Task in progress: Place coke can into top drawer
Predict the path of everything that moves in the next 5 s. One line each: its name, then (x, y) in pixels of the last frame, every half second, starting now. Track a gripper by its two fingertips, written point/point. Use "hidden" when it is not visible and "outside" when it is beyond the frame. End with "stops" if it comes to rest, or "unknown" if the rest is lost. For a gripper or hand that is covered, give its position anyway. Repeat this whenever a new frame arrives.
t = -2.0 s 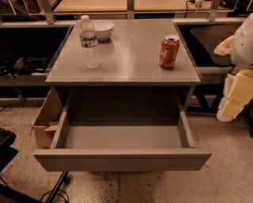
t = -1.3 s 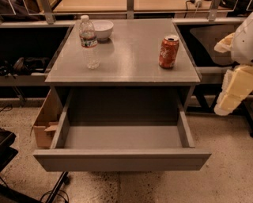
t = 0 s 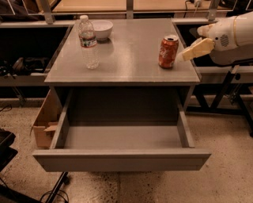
red coke can: (169, 52) (169, 52) (169, 52) (169, 52) (169, 52) (168, 52) (168, 52) (168, 50) (165, 50) (159, 55) (148, 70)
robot gripper: (179, 58)/(199, 31) (174, 58)/(197, 34) (169, 57)/(194, 34) (163, 55)/(186, 33) (157, 54)/(174, 35) (159, 50)/(169, 39) (160, 49)/(166, 40) (159, 48)/(166, 39) (157, 48)/(163, 38) (149, 54)/(158, 41) (138, 72)/(146, 54)

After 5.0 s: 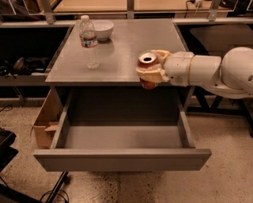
red coke can: (148, 70) (140, 86) (135, 101) (132, 111) (130, 115) (128, 117) (128, 119) (129, 121) (131, 126) stops
robot gripper: (138, 72)/(146, 54) (130, 88)/(137, 70) (126, 103)/(133, 86) (124, 114)/(130, 98) (121, 117)/(127, 101) (120, 120)/(125, 104) (120, 122)/(124, 105) (120, 128)/(125, 103) (124, 136)/(130, 95) (130, 132)/(134, 90) (143, 125)/(142, 79)

